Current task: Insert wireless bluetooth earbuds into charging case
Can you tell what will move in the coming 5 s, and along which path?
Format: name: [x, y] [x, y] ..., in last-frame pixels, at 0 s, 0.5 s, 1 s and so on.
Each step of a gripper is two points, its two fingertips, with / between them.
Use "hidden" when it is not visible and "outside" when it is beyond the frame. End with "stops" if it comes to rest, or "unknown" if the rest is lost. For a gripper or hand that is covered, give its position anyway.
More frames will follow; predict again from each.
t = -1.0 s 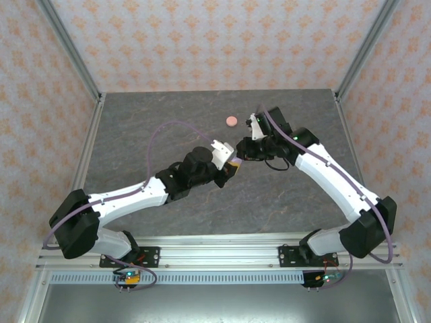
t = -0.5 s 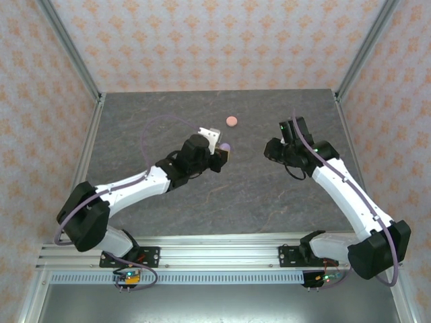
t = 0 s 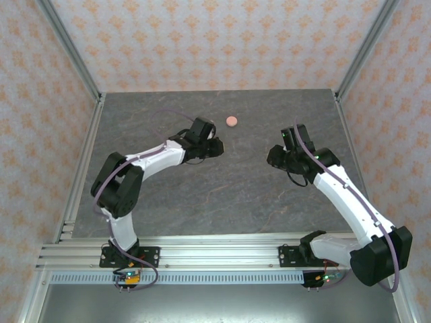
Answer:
left gripper: [221, 151]/[215, 142] [230, 152]/[223, 144] [232, 152]/[225, 144] [230, 153]/[222, 142] [217, 151]/[205, 138] [190, 155]/[168, 142] [169, 162]/[142, 153] [160, 160]/[129, 159] [157, 150]/[125, 152] [157, 147]/[124, 150] [157, 146]/[124, 149]
right gripper: [271, 164]/[277, 153] [270, 165]/[276, 155] [270, 166]/[276, 156] [270, 165]/[276, 155] [278, 166]/[289, 155] [289, 173]/[312, 164] [297, 178]/[326, 174] [303, 167]/[334, 173] [303, 150]/[332, 161] [297, 148]/[327, 157] [291, 145]/[323, 151]

